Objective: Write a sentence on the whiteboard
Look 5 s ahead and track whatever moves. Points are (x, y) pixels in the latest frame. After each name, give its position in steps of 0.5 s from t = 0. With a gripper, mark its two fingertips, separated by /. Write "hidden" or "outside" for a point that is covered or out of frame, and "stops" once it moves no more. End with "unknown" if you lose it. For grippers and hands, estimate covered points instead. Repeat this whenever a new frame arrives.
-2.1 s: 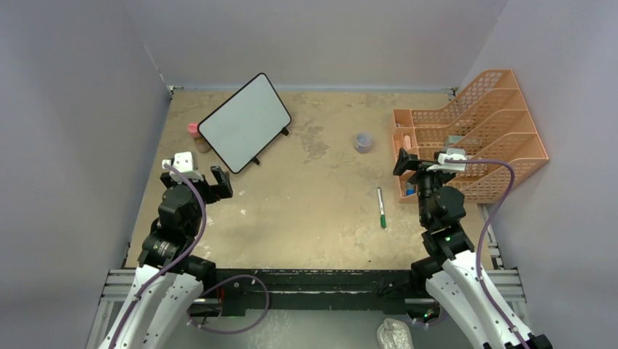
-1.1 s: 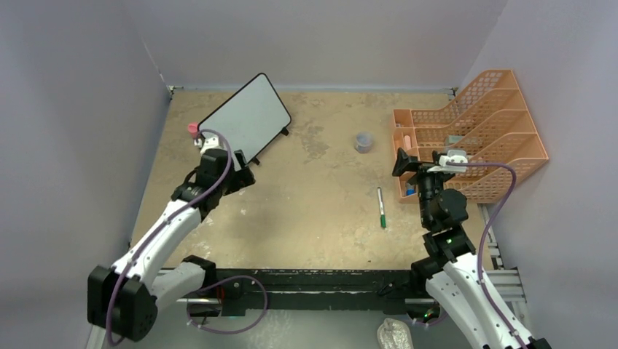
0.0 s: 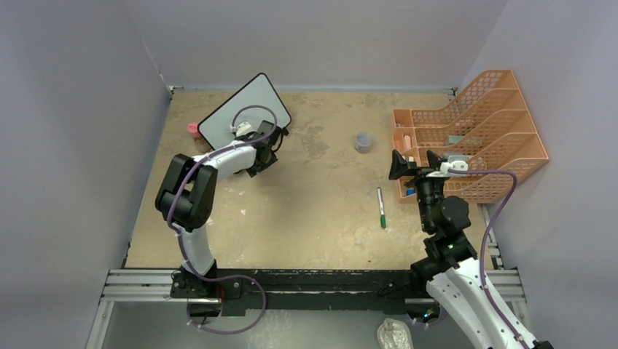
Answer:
black-framed whiteboard: (244, 122) (245, 123) (245, 124) (248, 127) (262, 144) (275, 160) (284, 171) (297, 171) (302, 174) stops
robot's left gripper: (254, 170)/(266, 162) (252, 168)/(261, 161) (255, 164)/(258, 161) (255, 169)/(257, 167) (265, 185)/(268, 183) (272, 208)/(275, 207) (284, 218)/(288, 216) (297, 218)/(300, 217) (301, 221)/(304, 219) (301, 222)/(306, 220) (294, 229)/(311, 223)

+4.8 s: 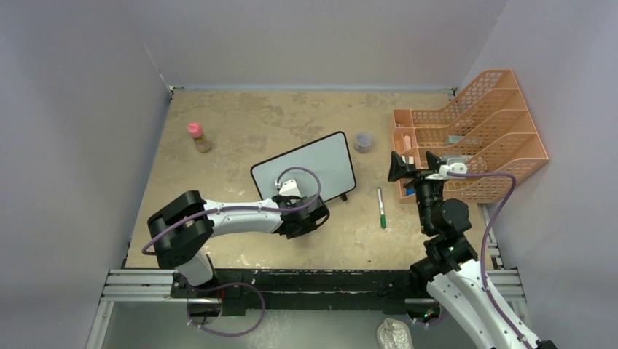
white marker: (381, 205) (381, 205) (381, 205) (381, 205) (381, 205) (382, 205) (380, 202) (375, 197) (370, 185) (365, 168) (360, 151)
green marker cap: (383, 222) (383, 222) (383, 222) (383, 222) (383, 222) (383, 222) (379, 219) (372, 213) (364, 201) (356, 185) (348, 170)
robot's left gripper: (297, 229)/(309, 225) (288, 217)/(310, 211) (261, 196)/(289, 193) (240, 180)/(272, 180) (236, 174)/(270, 176) (236, 154)/(269, 153) (242, 152)/(274, 154) (258, 156)/(284, 164) (278, 158)/(298, 167) (318, 172)/(333, 183) (339, 175)/(350, 182)
robot's right gripper: (393, 150)/(425, 150) (379, 128)/(411, 131) (362, 154)/(391, 158) (374, 181)/(395, 187) (376, 195)/(390, 199) (379, 198)/(387, 200) (376, 198)/(380, 199) (375, 198)/(377, 199) (369, 170)/(371, 171) (365, 147)/(366, 147) (362, 142)/(362, 143)

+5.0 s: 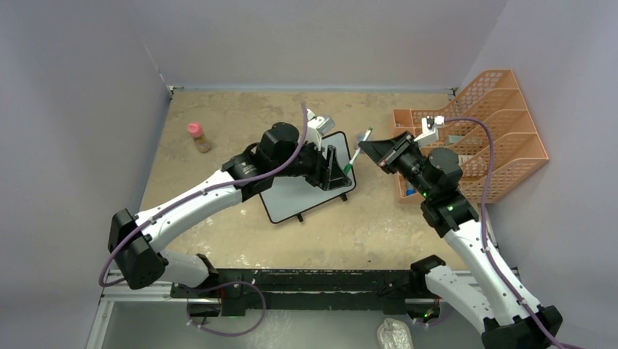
white marker: (359, 149) (359, 149) (357, 150) (342, 162) (336, 170) (337, 173) (339, 175) (339, 176) (339, 177) (337, 181) (333, 187)
green marker cap: (348, 169) (348, 168) (346, 168) (324, 174) hidden hidden hidden hidden hidden hidden hidden
robot's left gripper: (340, 175)/(351, 182) (351, 176)/(356, 179) (351, 176)/(353, 178) (323, 180)/(325, 183) (313, 185)/(314, 188) (313, 184)/(314, 188) (314, 185)/(315, 189) (316, 184)/(317, 188) (317, 186)/(317, 189) (315, 189)/(315, 192) (311, 192)/(311, 196)
robot's right gripper: (361, 142)/(362, 143) (361, 142)/(362, 143) (359, 144)/(364, 146) (352, 153)/(365, 152) (340, 167)/(352, 161) (339, 173)/(347, 168) (336, 175)/(341, 172) (335, 176)/(338, 174) (335, 177)/(336, 176) (335, 180)/(336, 180) (336, 185)/(336, 184)

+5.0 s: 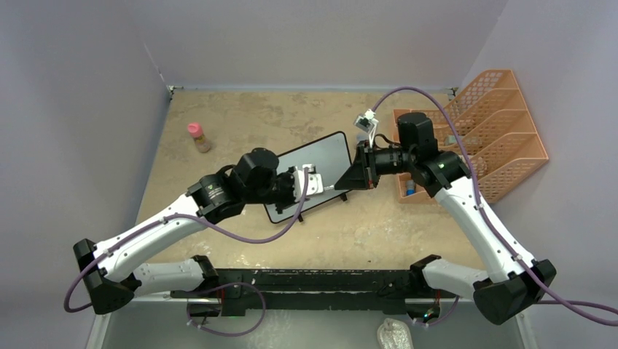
white marker: (333, 187) (337, 181) (357, 158) (378, 145) (384, 141) (381, 143) (377, 145) (374, 147) (370, 148) (359, 152) (343, 163)
robot's left gripper: (308, 194)/(309, 198) (284, 207)/(285, 211) (298, 211)/(299, 214) (316, 229)/(317, 232) (323, 239)/(324, 241) (326, 236)/(328, 241) (322, 231)/(326, 239) (301, 178)/(310, 185) (258, 145)/(272, 149) (231, 159)/(249, 159) (245, 175)/(257, 177)
robot's right gripper: (336, 185)/(337, 184) (342, 181)/(343, 180) (362, 157)/(364, 155) (386, 147)/(389, 147) (387, 144)/(390, 144) (386, 146)/(388, 145) (381, 148)/(384, 147) (377, 149)/(379, 148) (374, 149)/(376, 148) (364, 152)/(366, 151) (348, 165)/(350, 164)

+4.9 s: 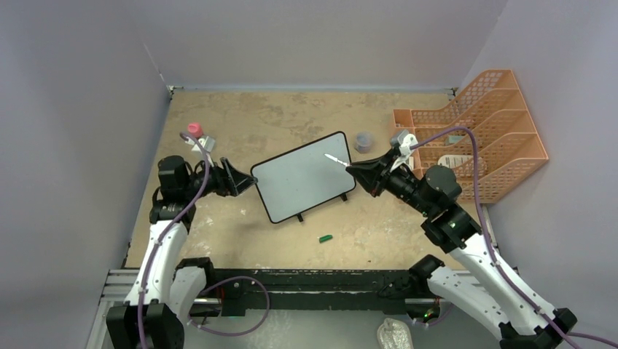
white marker: (343, 163) (341, 162) (339, 162) (337, 162) (334, 164) (329, 167) (325, 170) (319, 174) (313, 177) (307, 181) (301, 185)
robot's left gripper: (243, 176)/(256, 178) (257, 184)/(262, 185) (264, 183)/(265, 183) (275, 187)/(275, 187) (271, 183)/(276, 189) (264, 167)/(269, 171) (265, 165)/(269, 168) (267, 172)/(269, 174) (267, 170)/(268, 172) stops
robot's right gripper: (348, 165)/(350, 163) (345, 164)/(347, 163) (343, 164)/(345, 162) (341, 162)/(343, 161) (337, 165)/(339, 163) (334, 167)/(336, 165) (330, 170)/(332, 168) (320, 177)/(322, 175) (313, 180)/(315, 178) (311, 183)/(313, 181) (304, 190)/(307, 188)

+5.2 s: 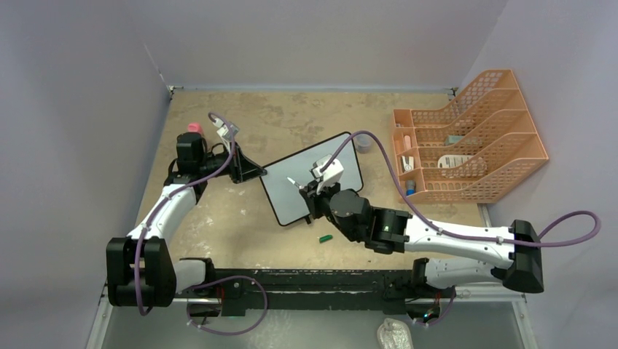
white marker: (298, 187) (289, 187) (283, 188) (282, 190) (281, 190) (277, 189) (274, 187) (274, 186) (272, 183) stops
robot's right gripper: (301, 189)/(303, 187) (289, 189)/(292, 187) (281, 188)/(283, 187) (283, 191)/(286, 190) (282, 192)/(285, 191) (277, 189)/(279, 188) (278, 187)/(281, 186) stops

